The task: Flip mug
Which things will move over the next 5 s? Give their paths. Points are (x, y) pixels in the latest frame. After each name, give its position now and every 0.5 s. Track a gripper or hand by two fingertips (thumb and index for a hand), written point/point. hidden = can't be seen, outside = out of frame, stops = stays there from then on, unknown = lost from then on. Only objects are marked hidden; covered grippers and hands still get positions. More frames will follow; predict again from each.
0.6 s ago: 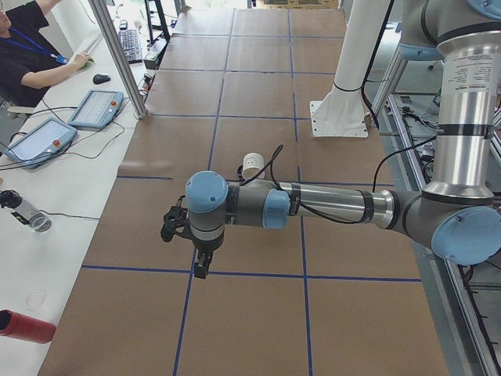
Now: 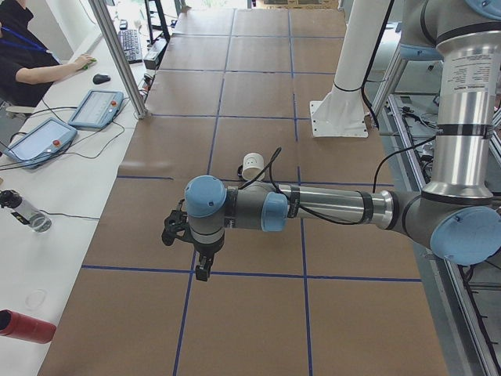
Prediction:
white mug with black handle: (252, 168) (252, 168) (252, 168) (252, 168) (252, 168) (252, 168) (252, 168) (250, 161) hidden hidden (231, 108)
black robot gripper: (201, 280)/(204, 271) (206, 258)/(209, 250) (210, 236)/(214, 228) (232, 212)/(235, 202) (248, 194)/(250, 183) (249, 187)/(251, 175) (250, 179)/(251, 167) (250, 168)/(250, 162) (243, 147)/(243, 142) (235, 124)/(235, 120) (230, 105)/(230, 101)

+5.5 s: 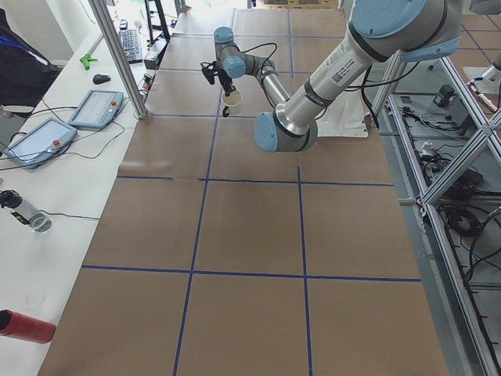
white mug with black handle: (232, 100) (239, 104) (246, 108) stops
black robot gripper: (228, 96)/(229, 92) (235, 99)/(236, 95) (243, 103)/(244, 99) (250, 101)/(252, 96) (244, 120)/(247, 116) (220, 177)/(225, 175) (197, 233)/(202, 234) (210, 259)/(215, 254) (217, 270)/(221, 263) stops
human hand on the left: outside outside outside outside (30, 47)/(35, 53) (38, 51)/(43, 57) (45, 56)/(51, 62) (45, 56)/(51, 62) (43, 57)/(48, 62) (38, 57)/(42, 63) (36, 56)/(40, 62)

